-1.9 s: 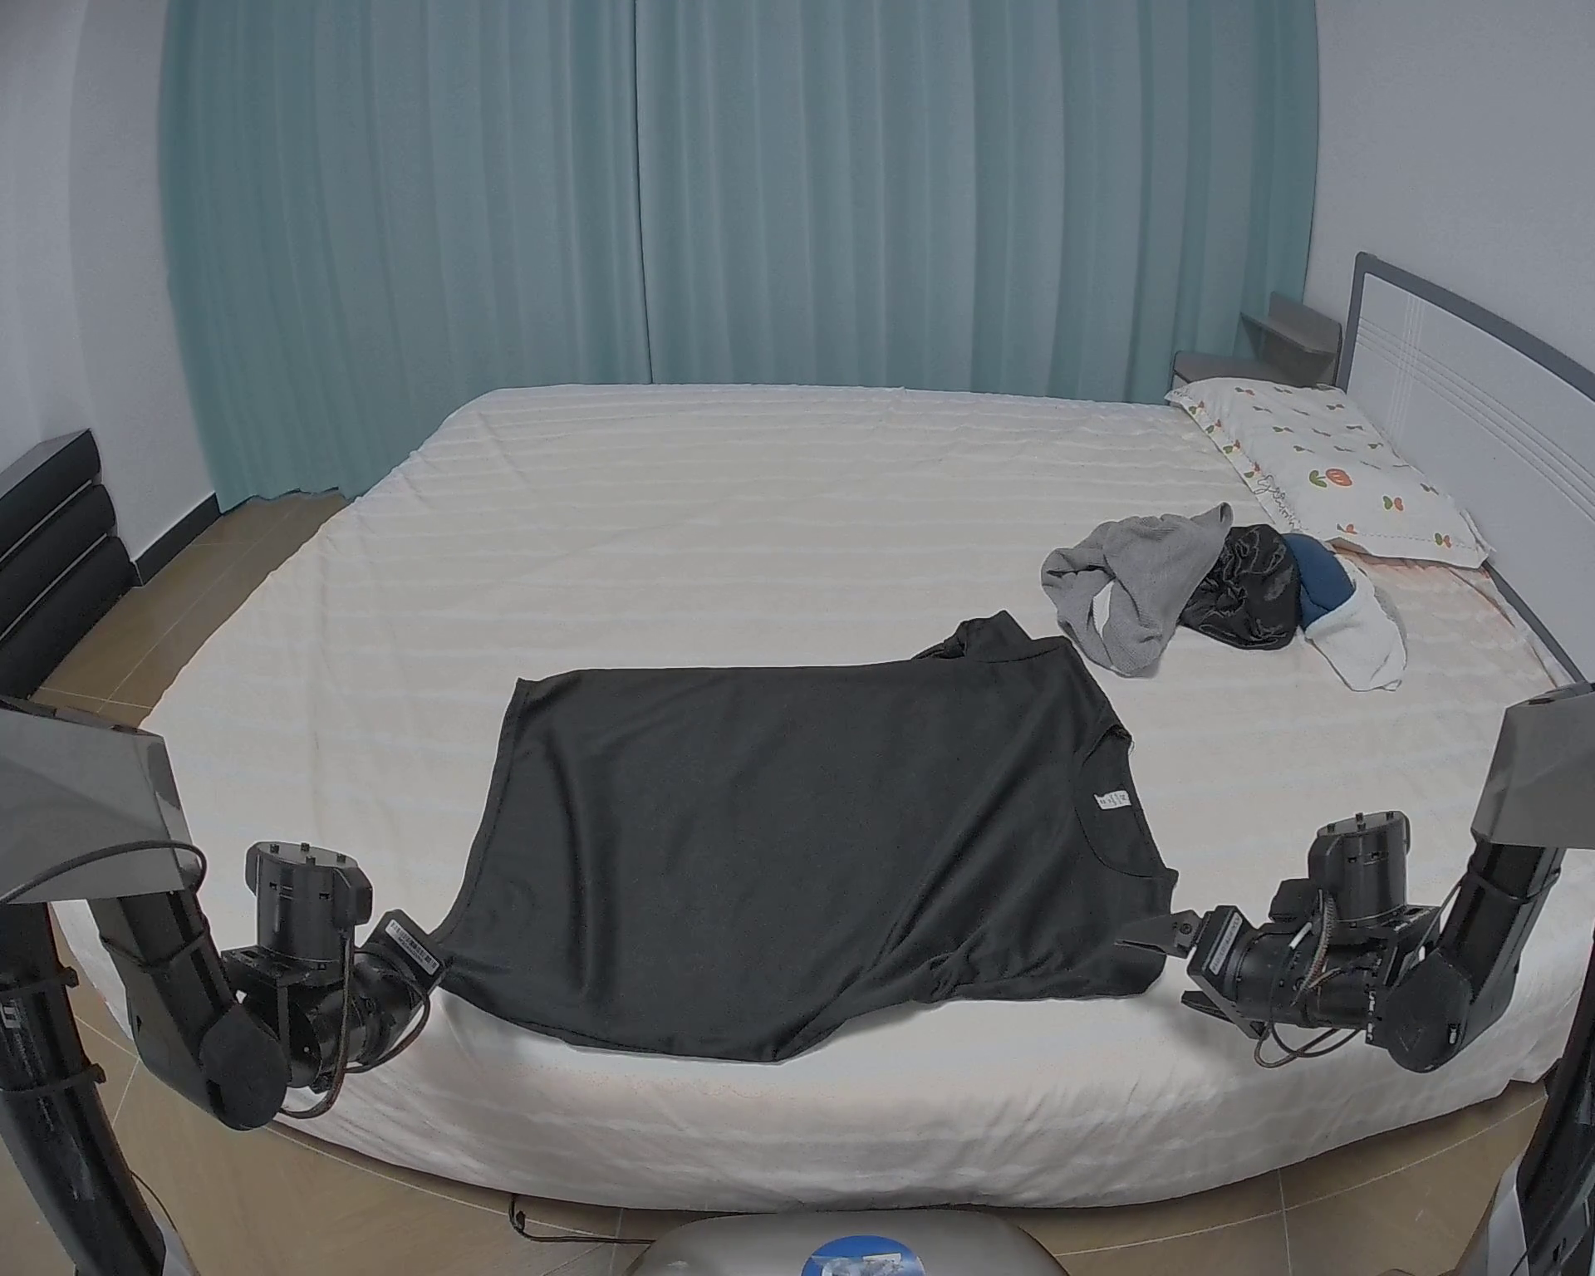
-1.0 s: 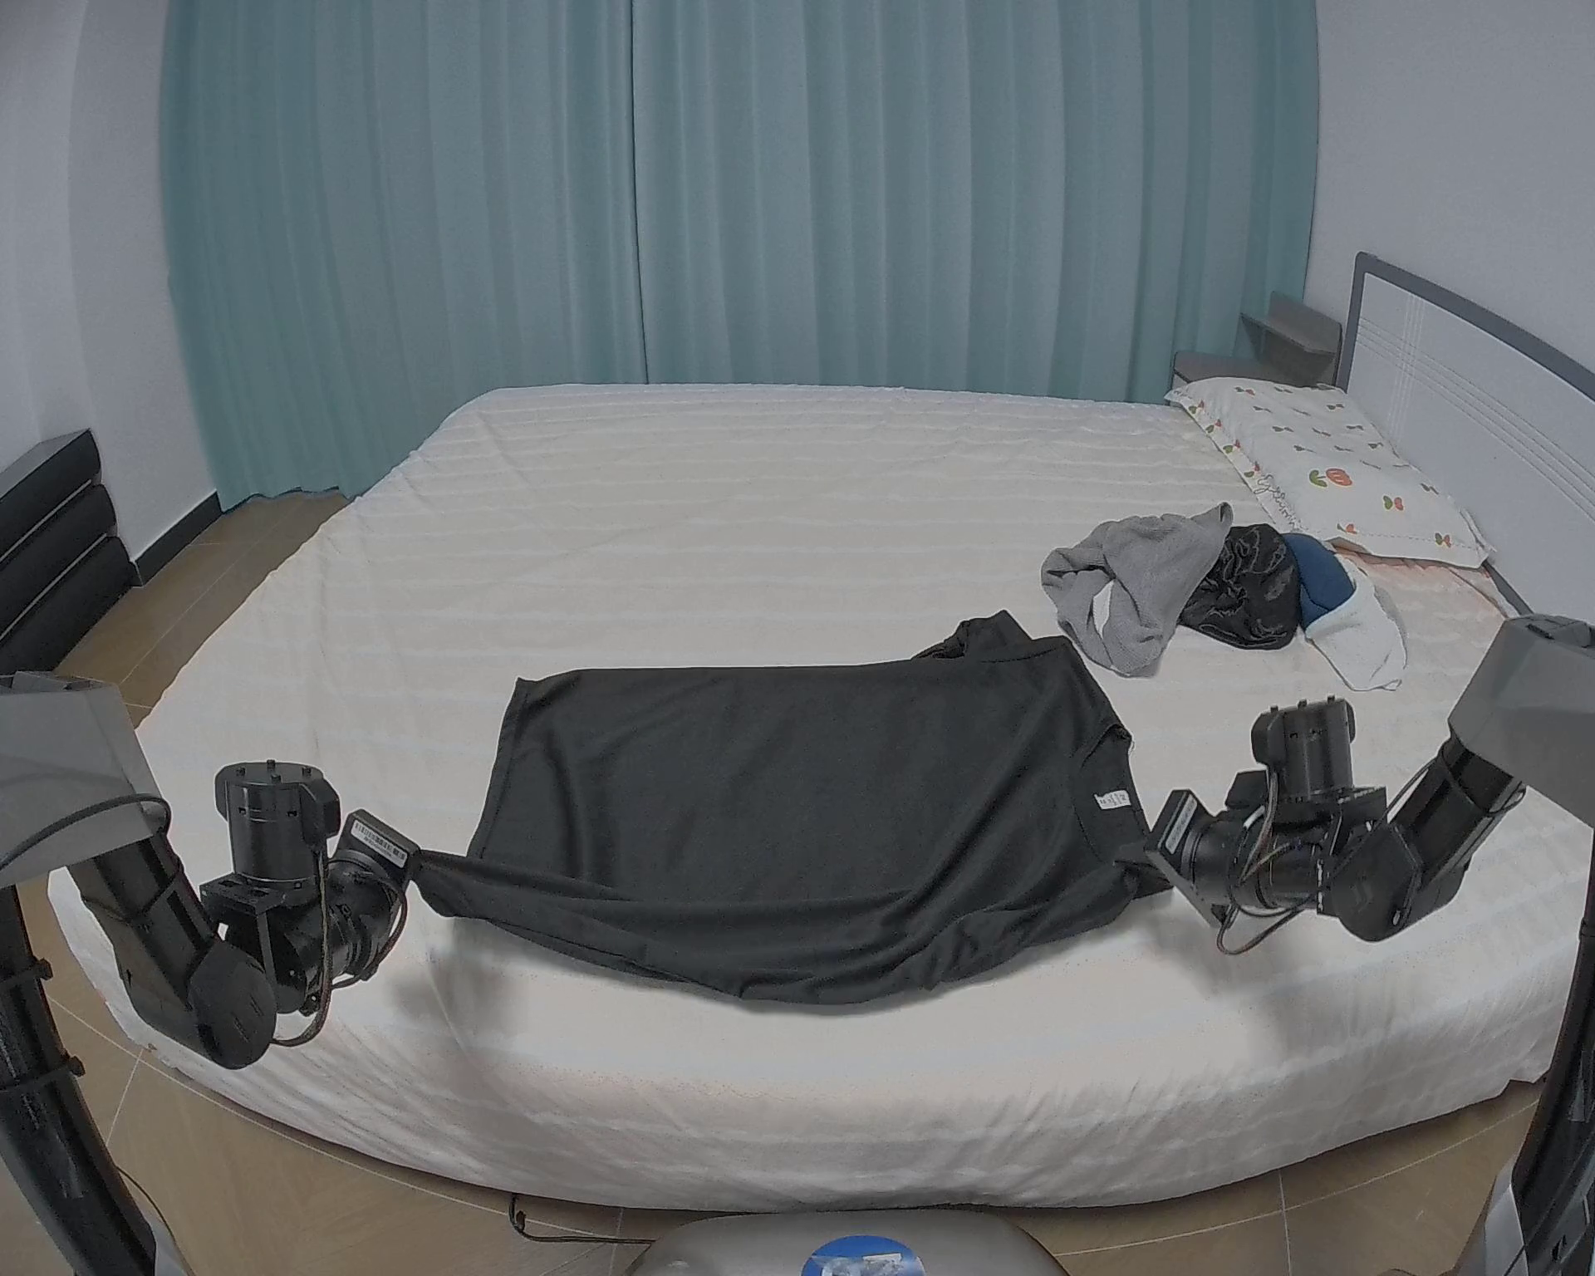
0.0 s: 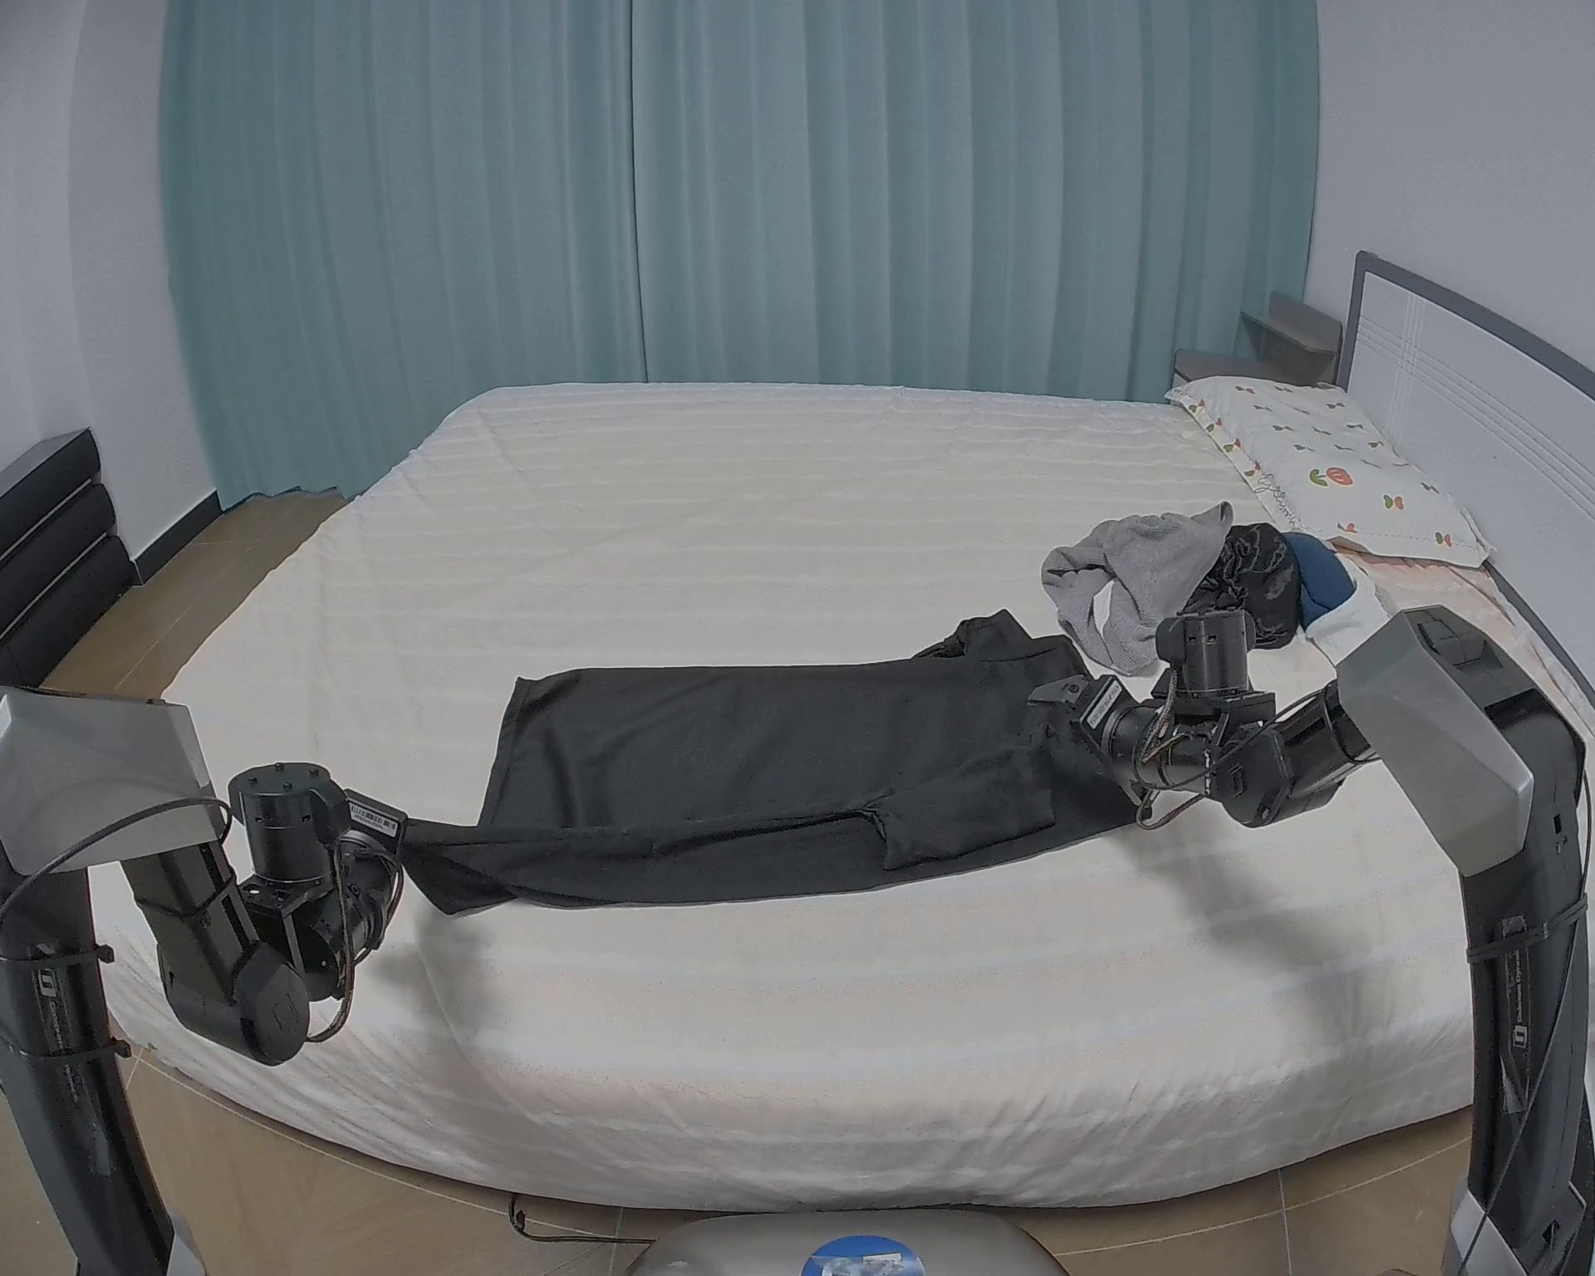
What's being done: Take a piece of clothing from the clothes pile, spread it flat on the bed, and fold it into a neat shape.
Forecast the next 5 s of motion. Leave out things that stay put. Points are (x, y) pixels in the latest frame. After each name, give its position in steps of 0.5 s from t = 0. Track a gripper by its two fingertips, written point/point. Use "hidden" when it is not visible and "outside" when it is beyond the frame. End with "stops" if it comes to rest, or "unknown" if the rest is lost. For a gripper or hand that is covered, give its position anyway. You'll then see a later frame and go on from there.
black T-shirt: (800, 773) (800, 773) (800, 773) (800, 773) (800, 773) (801, 774) (802, 775) (812, 778) (820, 817) (822, 830) (823, 842)
robot's left gripper: (390, 835)/(391, 828) (393, 849)/(395, 843) (394, 853)/(396, 847) (394, 854)/(396, 847) (393, 849)/(394, 843) (393, 848)/(394, 842) (392, 850)/(394, 843) (381, 863)/(383, 857) (389, 908)/(392, 902) (407, 968)/(410, 963) (408, 969)/(412, 964)
robot's right gripper: (1036, 695)/(1093, 763) (994, 704)/(1053, 780) (935, 760)/(999, 833) (949, 767)/(1014, 841) (945, 774)/(1011, 846) (948, 775)/(1009, 843) (991, 809)/(994, 813) (1046, 815)/(1049, 820) (1147, 934)/(1151, 939) (1140, 963)/(1221, 1020) (1125, 937)/(1203, 991)

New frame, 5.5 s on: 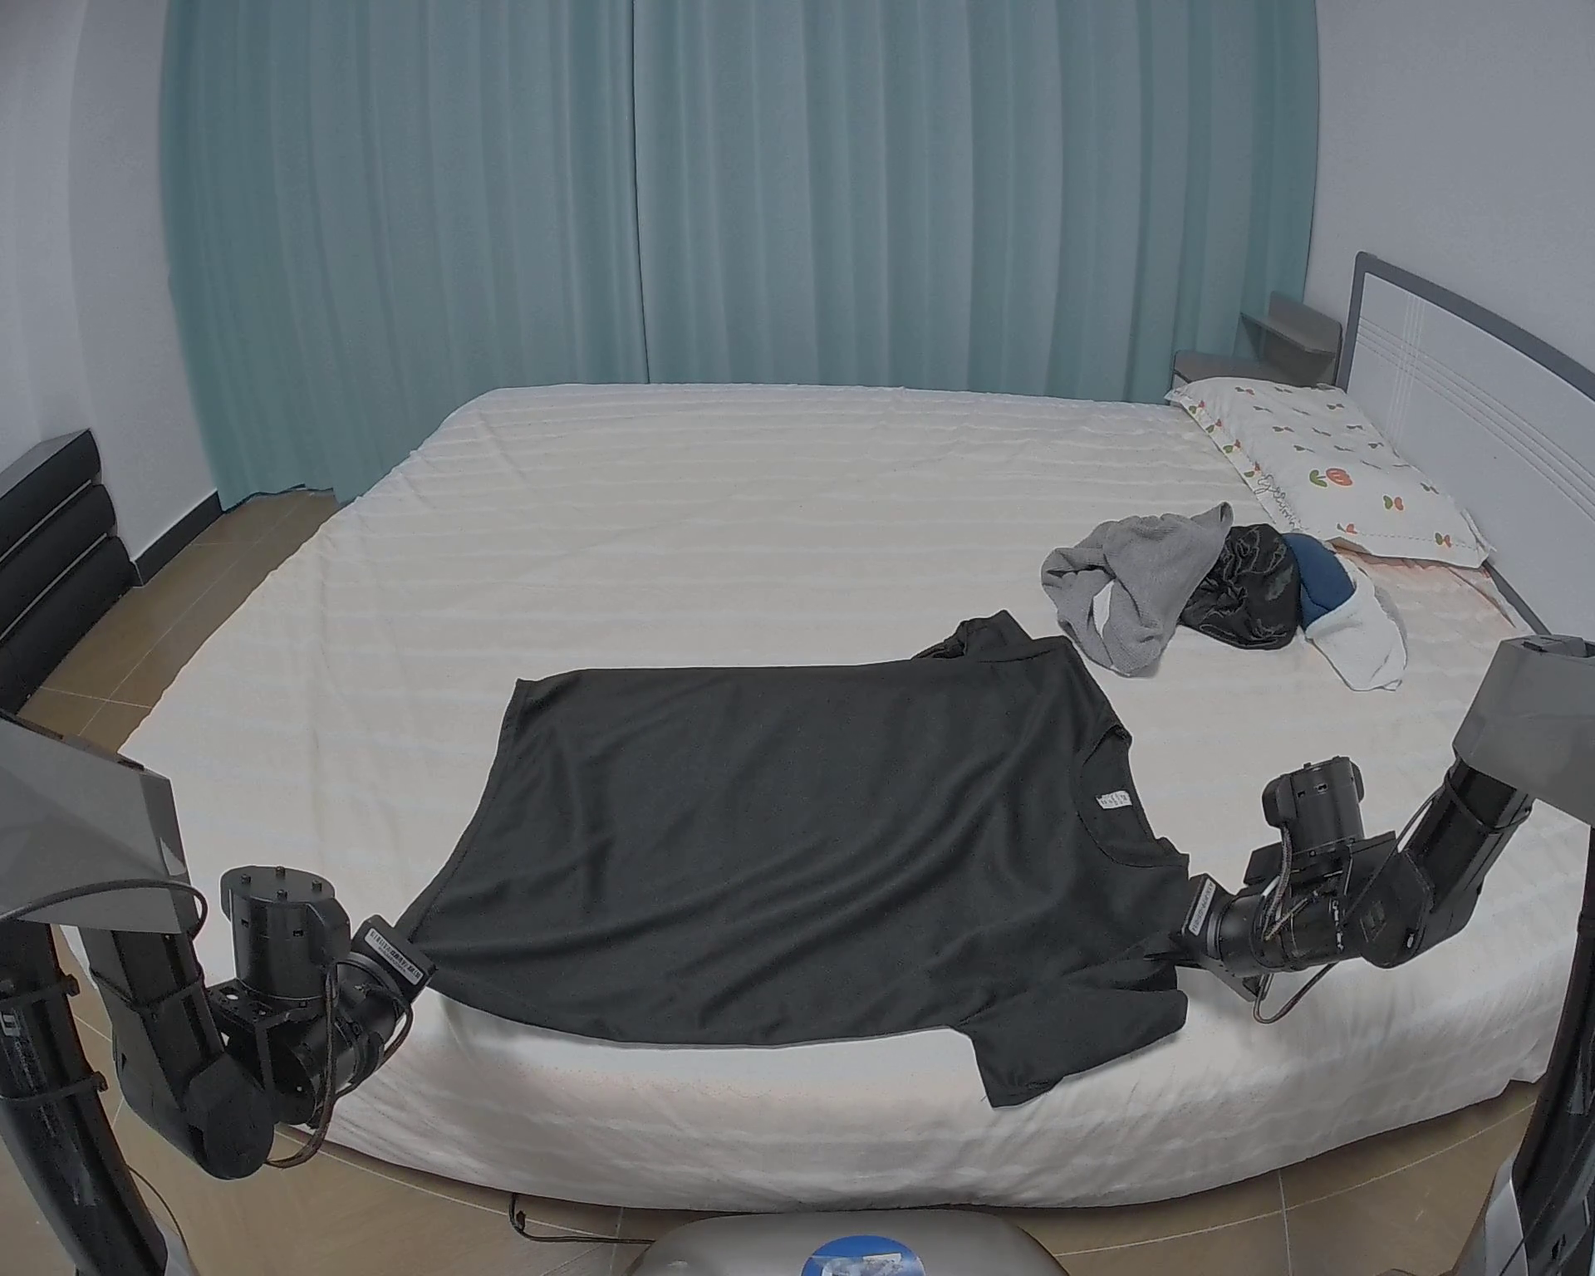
black T-shirt: (825, 855) (823, 840) (821, 826) stops
robot's left gripper: (409, 965)/(413, 960) (393, 929)/(397, 924) (391, 917)/(394, 911) (396, 927)/(399, 922) (396, 932)/(399, 927) (394, 935)/(398, 930) (390, 932)/(394, 926) (381, 937)/(385, 932) (378, 948)/(382, 943) stops
robot's right gripper: (1150, 948)/(1155, 952) (1147, 863)/(1151, 867) (1123, 807)/(1127, 811) (1073, 782)/(1133, 843) (1100, 869)/(1167, 928) (1076, 894)/(1144, 952) (1090, 938)/(1094, 941) (1153, 963)/(1157, 966) (1193, 985)/(1197, 988) (1091, 933)/(1159, 990) (1084, 957)/(1107, 974)

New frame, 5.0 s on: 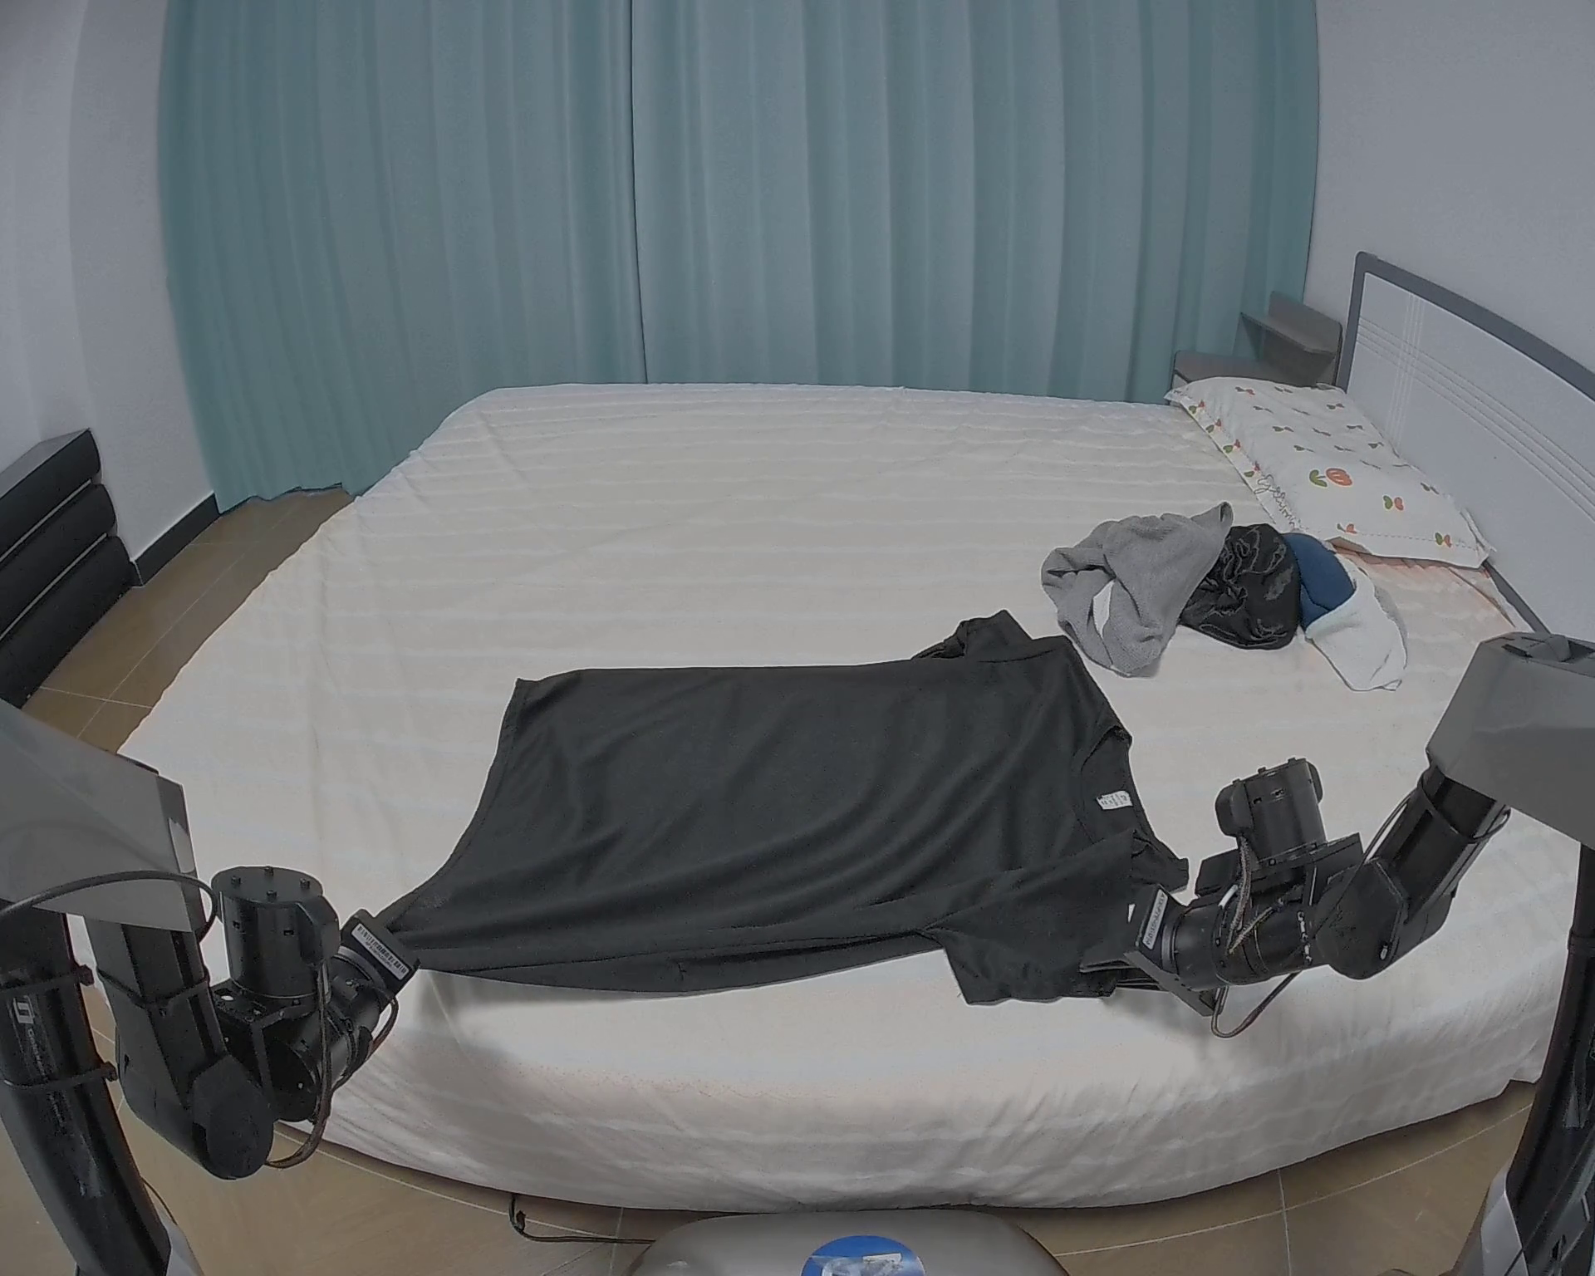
black T-shirt: (820, 825) (822, 835) (830, 870) (831, 882) (830, 885) (836, 894) (852, 918) (867, 942) (868, 947) stops
robot's left gripper: (380, 952)/(384, 947) (378, 958)/(382, 954) (382, 1007)/(387, 1003) (392, 1036)/(397, 1033) (358, 1050)/(444, 999) (349, 1019)/(424, 955) (350, 1014)/(414, 939) (369, 973)/(432, 896) (434, 855)/(493, 777) (488, 734)/(548, 658) (504, 751)/(566, 684)
robot's right gripper: (1084, 957)/(1107, 974) (1153, 1001)/(1157, 1004) (1210, 1094)/(1214, 1096) (1200, 1152)/(1208, 1154) (1146, 1024)/(1224, 1057) (1144, 951)/(1203, 1015) (1162, 914)/(1212, 989) (1162, 909)/(1212, 985) (1161, 911)/(1211, 987) stops

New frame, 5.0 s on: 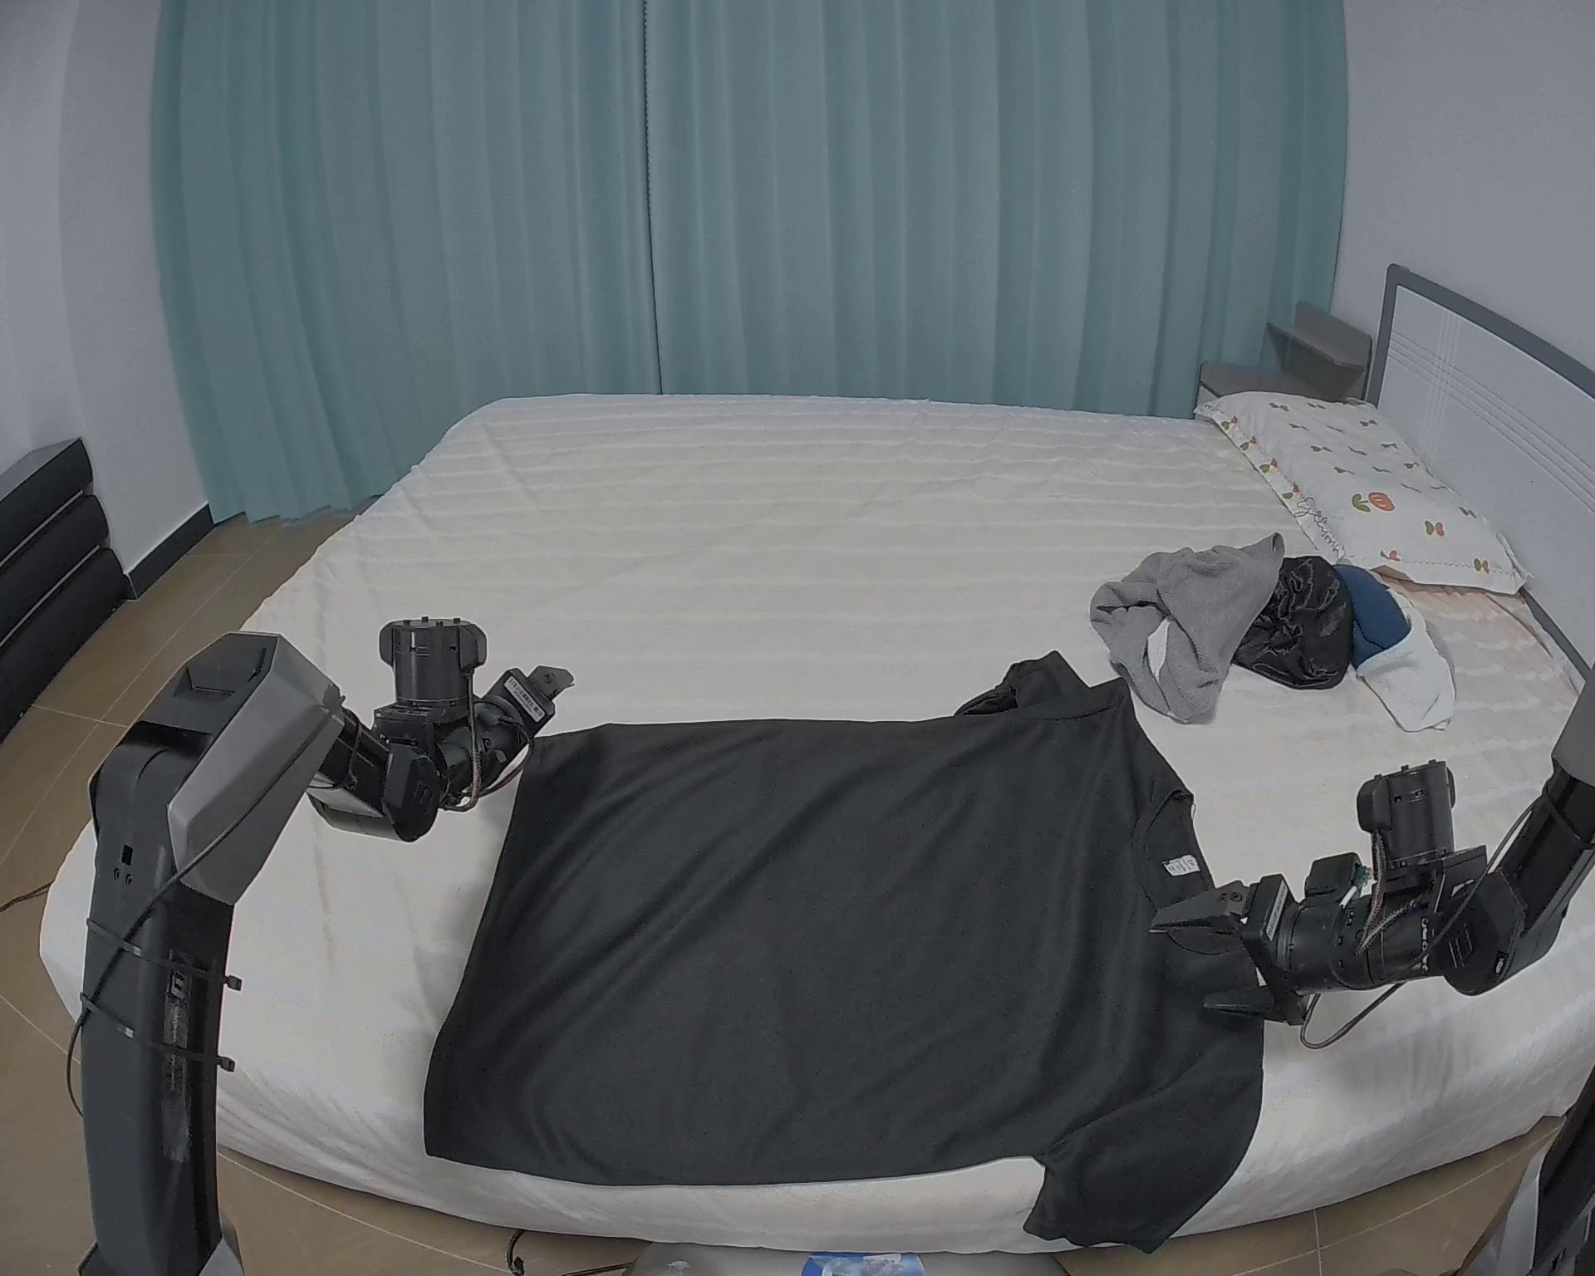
black T-shirt: (870, 957) (870, 957) (868, 954) (859, 944) (852, 940) (855, 947) (855, 947) (855, 941) (859, 911) (862, 881) (862, 875)
robot's left gripper: (504, 751)/(566, 684) (522, 764)/(573, 711) (536, 731)/(539, 728) (504, 697)/(507, 693) (489, 693)/(492, 689) (477, 686)/(480, 682) (455, 733)/(496, 667) (434, 804)/(485, 722) (437, 956)/(499, 875) (418, 991)/(494, 936) (432, 1015)/(513, 977)
robot's right gripper: (1156, 921)/(1208, 996) (1154, 921)/(1205, 995) (1172, 903)/(1220, 979) (1206, 868)/(1249, 948) (1221, 841)/(1260, 923) (1228, 828)/(1264, 910) (1227, 834)/(1263, 916) (1228, 837)/(1264, 919) (1220, 848)/(1258, 929) stops

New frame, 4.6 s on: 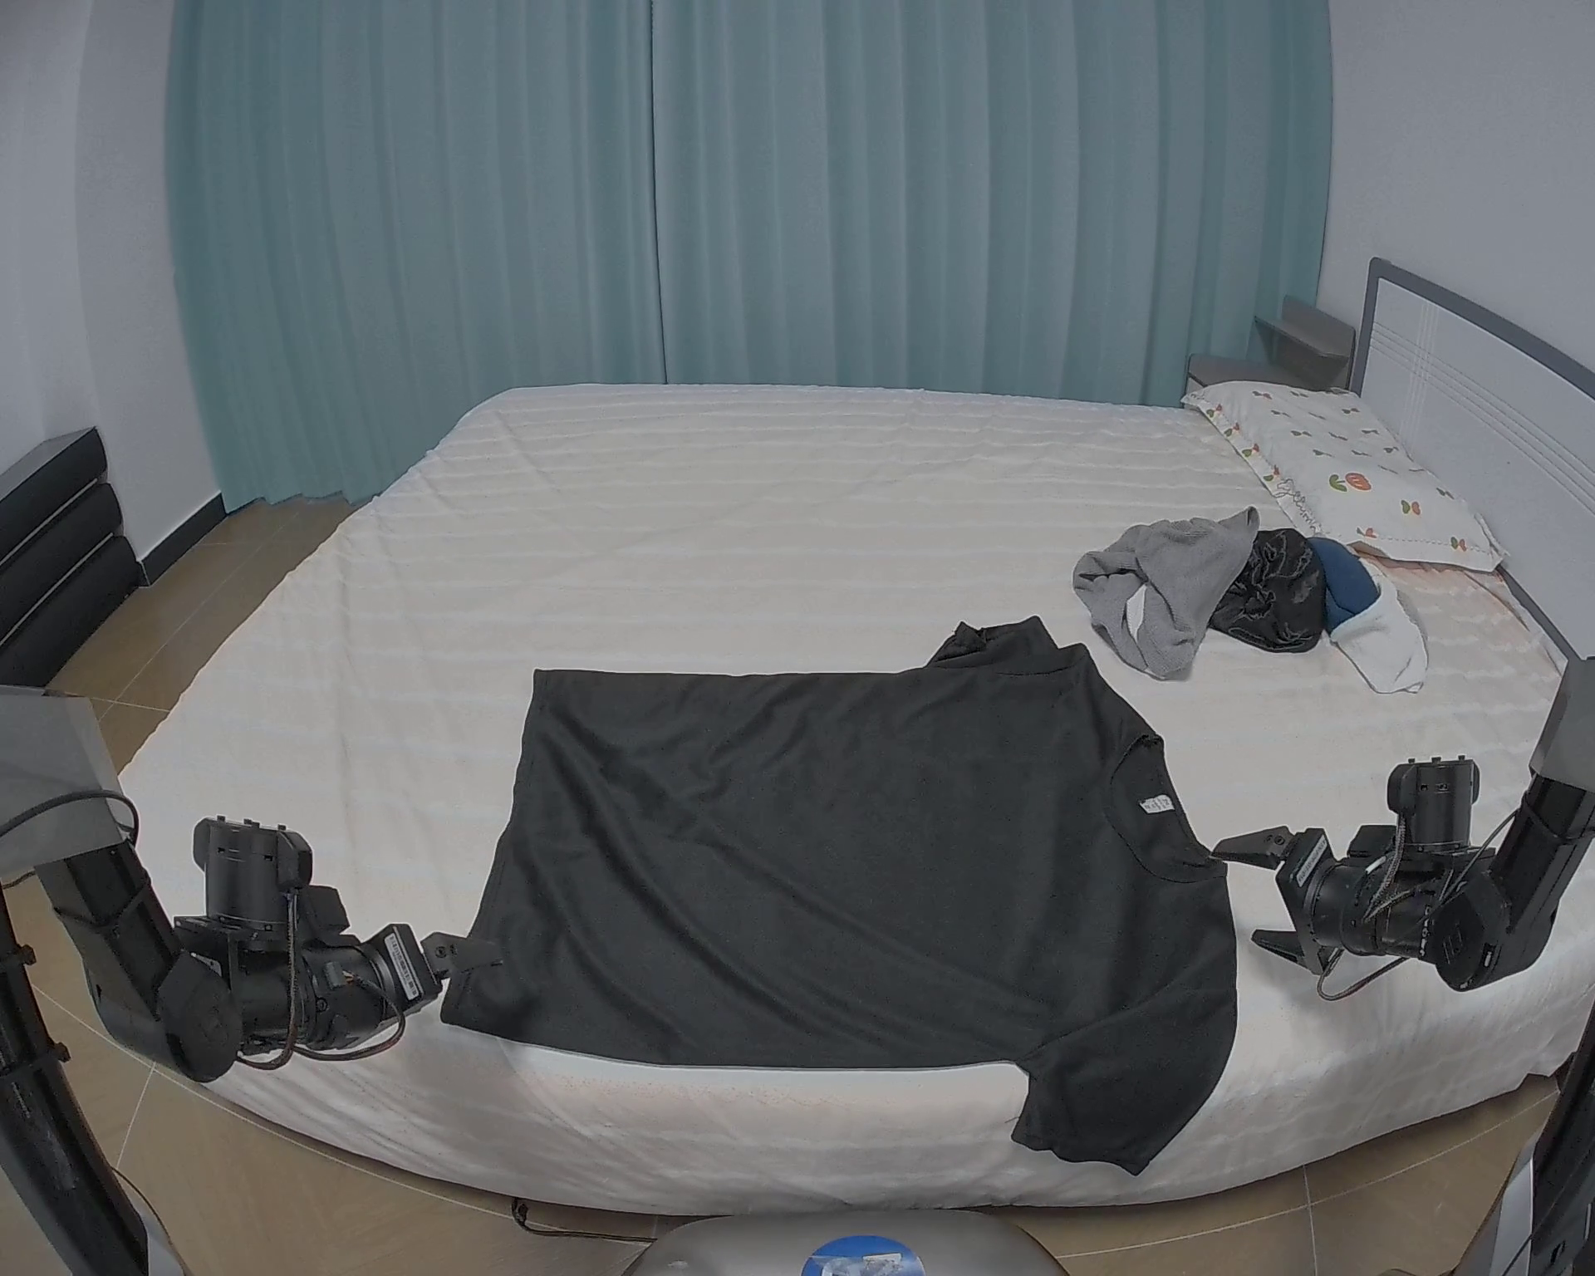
robot's left gripper: (417, 1004)/(495, 957) (438, 1014)/(520, 976) (467, 1010)/(507, 992) (463, 1016)/(468, 1014) (430, 1011)/(435, 1009) stops
robot's right gripper: (1218, 850)/(1256, 931) (1216, 850)/(1254, 931) (1216, 850)/(1254, 931) (1207, 870)/(1252, 944) (1201, 893)/(1251, 961) (1193, 906)/(1231, 954) (1209, 865)/(1211, 869) (1182, 841)/(1220, 891) (1186, 909)/(1240, 961) (1153, 952)/(1212, 999) (1182, 988)/(1185, 990)

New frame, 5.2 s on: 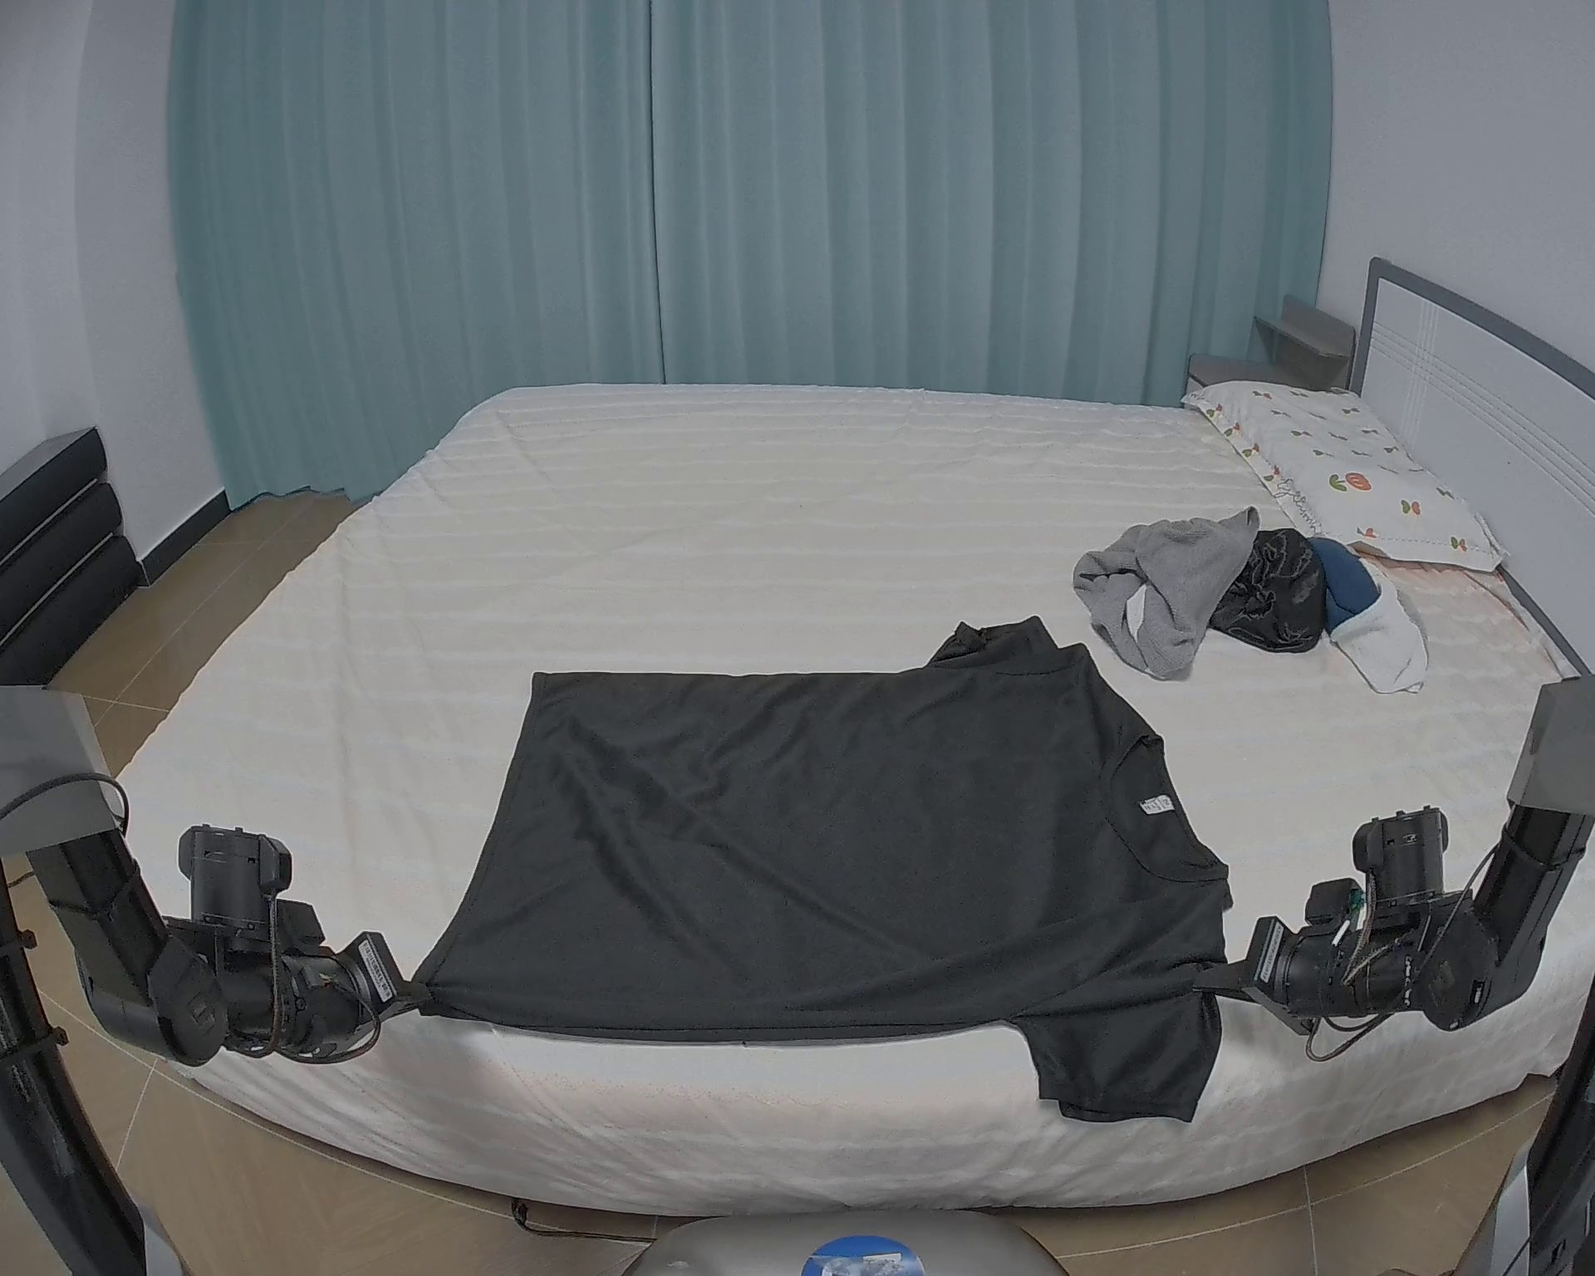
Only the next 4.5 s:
black T-shirt: (855, 860) (855, 872) (855, 885) (857, 908) (855, 927) (852, 947) (849, 957) (845, 930) (841, 903) (840, 889)
robot's left gripper: (423, 1001)/(427, 998) (417, 1003)/(421, 1000) (402, 1039)/(407, 1038) (392, 1063)/(397, 1062) (374, 1091)/(380, 1092) (356, 1112)/(362, 1113) (346, 1124)/(352, 1126) (354, 1022)/(359, 1021) (375, 952)/(380, 950) (380, 926)/(384, 924)
robot's right gripper: (1197, 979)/(1200, 981) (1221, 1014)/(1224, 1016) (1235, 1045)/(1238, 1046) (1251, 1068)/(1255, 1069) (1262, 1094)/(1266, 1094) (1265, 1114)/(1269, 1113) (1272, 1117)/(1276, 1117) (1271, 1025)/(1275, 1025) (1249, 931)/(1253, 932) (1226, 895)/(1230, 897)

